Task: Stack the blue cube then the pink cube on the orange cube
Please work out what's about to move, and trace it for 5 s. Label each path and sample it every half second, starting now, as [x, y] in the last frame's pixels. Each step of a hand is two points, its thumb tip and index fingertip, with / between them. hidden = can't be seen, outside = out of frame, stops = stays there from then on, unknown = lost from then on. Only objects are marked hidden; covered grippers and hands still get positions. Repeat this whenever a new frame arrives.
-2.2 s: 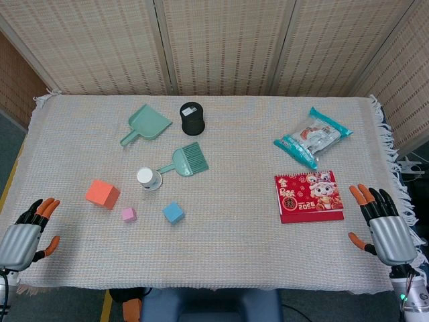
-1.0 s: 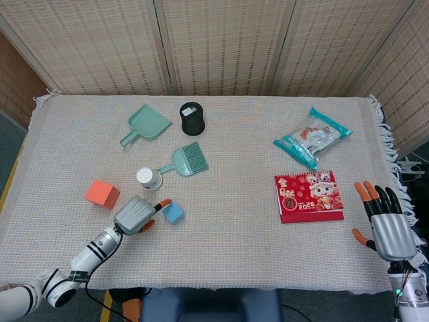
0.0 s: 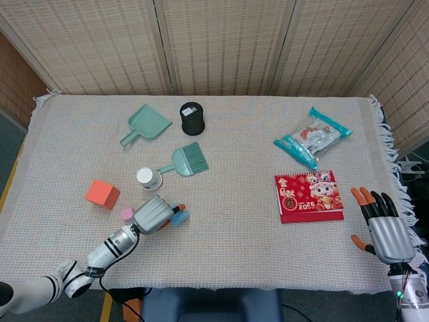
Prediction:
blue cube: [177, 215] [145, 195] [112, 185] [102, 189] [101, 190] [100, 190] stops
white paper cup: [149, 178] [149, 178] [134, 167] [131, 165] stops
left robot hand: [168, 221]/[184, 207] [135, 201]/[148, 184] [103, 193]/[115, 174] [94, 195]/[104, 177] [93, 195]/[103, 177] [92, 196]/[102, 178] [92, 197]/[102, 177] [91, 197]/[103, 177] [89, 199]/[102, 177] [92, 212]/[107, 187] [105, 226]/[121, 203]
right robot hand: [353, 236]/[353, 189] [352, 235]/[352, 188] [350, 235]/[349, 189] [349, 236]/[348, 190] [349, 236]/[348, 191] [349, 237]/[348, 191] [350, 237]/[348, 191] [350, 237]/[349, 191] [350, 237]/[349, 191] [347, 238]/[346, 192] [346, 241]/[344, 194]

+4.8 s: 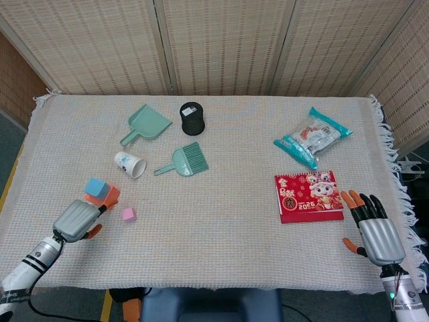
pink cube: [129, 215] [129, 215] [129, 215] [129, 216] [130, 216] [132, 217] [128, 219] [111, 211] [88, 191] [89, 186] [95, 187]
left robot hand: [101, 226]/[117, 201] [110, 225]/[126, 204] [115, 222]/[132, 206] [121, 223]/[136, 209] [123, 222]/[137, 209] [127, 222]/[138, 211] [123, 224]/[134, 213] [106, 217]/[116, 203] [83, 197]/[91, 181] [84, 193]/[92, 176] [90, 194]/[99, 177]

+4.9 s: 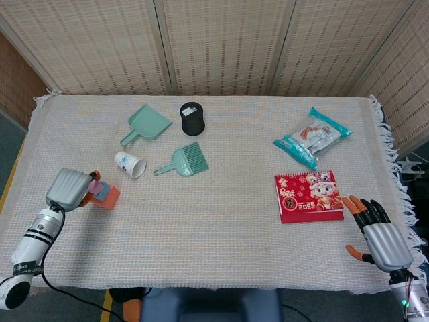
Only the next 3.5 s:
left robot hand: [90, 194]/[99, 177] [91, 193]/[99, 176] [88, 192]/[95, 175] [87, 191]/[94, 175] [86, 191]/[96, 172] [77, 199]/[86, 176] [60, 218]/[65, 190] [46, 237]/[45, 205]

